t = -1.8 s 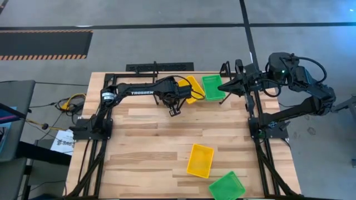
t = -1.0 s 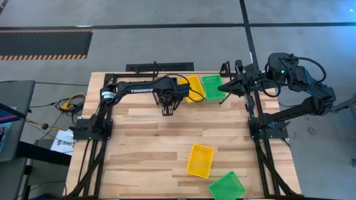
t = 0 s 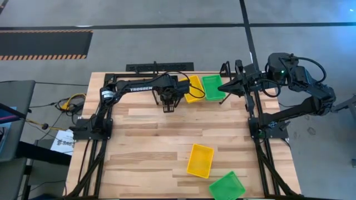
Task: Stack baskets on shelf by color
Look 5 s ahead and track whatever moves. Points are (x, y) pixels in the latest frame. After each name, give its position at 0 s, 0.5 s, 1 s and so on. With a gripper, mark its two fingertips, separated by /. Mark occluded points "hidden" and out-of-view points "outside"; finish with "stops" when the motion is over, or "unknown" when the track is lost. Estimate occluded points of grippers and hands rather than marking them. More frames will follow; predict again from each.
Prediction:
robot's left gripper: (167, 96)/(167, 101) (173, 90)/(174, 95) (154, 75)/(158, 81) (138, 85)/(142, 91) (139, 88)/(142, 95) stops
robot's right gripper: (219, 89)/(219, 89) (219, 94)/(219, 93) (204, 100)/(204, 99) (194, 112)/(194, 106) (197, 102)/(196, 96) (196, 100)/(195, 94) (195, 101)/(194, 96) (194, 103)/(193, 97) (194, 101)/(194, 95) (196, 103)/(195, 98) (194, 101)/(194, 100)

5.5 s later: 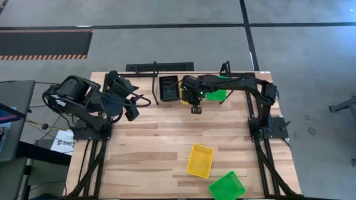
robot's right gripper: (190, 104)/(190, 103) (191, 103)/(191, 100) (190, 102)/(189, 96) (207, 102)/(208, 95) (215, 99)/(217, 92) (226, 93)/(229, 87) (216, 101)/(219, 95) (214, 102)/(215, 96) (213, 101)/(214, 95) (214, 103)/(215, 98) (214, 101)/(214, 100)

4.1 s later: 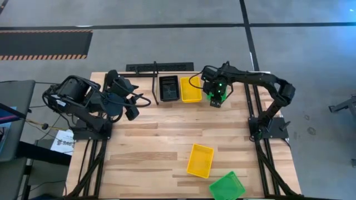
robot's left gripper: (139, 88)/(142, 94) (139, 87)/(142, 94) (139, 88)/(142, 94) (139, 88)/(142, 94) (139, 88)/(142, 94) (139, 88)/(142, 94) (143, 89)/(147, 95) (181, 114)/(181, 120) (194, 132)/(193, 136) (197, 146)/(195, 149) (202, 142)/(200, 147)
robot's right gripper: (214, 102)/(215, 96) (214, 102)/(215, 99) (214, 101)/(214, 101) (213, 103)/(213, 103) (212, 103)/(212, 101) (212, 102)/(212, 96) (211, 94)/(212, 88) (222, 88)/(223, 82) (224, 89)/(225, 82) (222, 85)/(222, 78) (235, 79)/(235, 70)

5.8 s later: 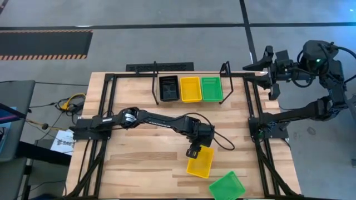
yellow basket: (200, 161) (201, 158) (199, 136) (193, 89) (191, 85) (192, 86) (191, 87) (191, 88) (191, 90) stops
robot's left gripper: (202, 144)/(200, 149) (201, 143)/(200, 146) (198, 123)/(198, 123) (186, 74)/(186, 74) (188, 72)/(188, 72) (188, 76)/(188, 76) (187, 76)/(187, 76) (187, 76)/(187, 76) (187, 80)/(187, 80) (189, 78)/(189, 79) (188, 77)/(189, 81)

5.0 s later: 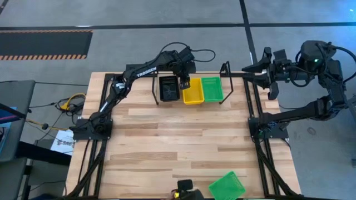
green basket: (227, 188) (227, 188) (227, 188) (227, 188) (227, 188) (227, 188) (227, 188) (227, 188) (225, 188) (222, 138) (222, 78)
robot's left gripper: (188, 77)/(189, 81) (182, 60)/(184, 67) (147, 66)/(150, 74) (143, 69)/(146, 78) (150, 78)/(153, 86) (160, 90)/(162, 98) (164, 94)/(165, 102) (164, 93)/(166, 102) (164, 93)/(165, 102) (161, 94)/(162, 102) (160, 88)/(161, 96)
robot's right gripper: (242, 78)/(241, 70) (225, 86)/(225, 79) (222, 122)/(223, 117) (227, 151)/(231, 145) (240, 184)/(248, 178) (241, 190)/(250, 185) (234, 183)/(242, 178) (233, 180)/(241, 176) (230, 173)/(231, 173) (226, 123)/(226, 123) (235, 64)/(235, 64)

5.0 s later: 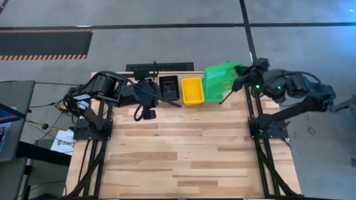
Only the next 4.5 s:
green basket: (222, 78) (222, 83) (220, 79) (217, 80) (213, 84) (211, 85) (211, 87) (210, 86) (211, 82) (210, 83)
robot's right gripper: (235, 64)/(235, 64) (223, 67)/(223, 67) (213, 67)/(213, 67) (208, 72)/(208, 72) (205, 75)/(205, 75) (204, 76)/(204, 76) (205, 82)/(205, 82) (203, 79)/(203, 77) (204, 75)/(204, 70) (203, 75)/(204, 69)

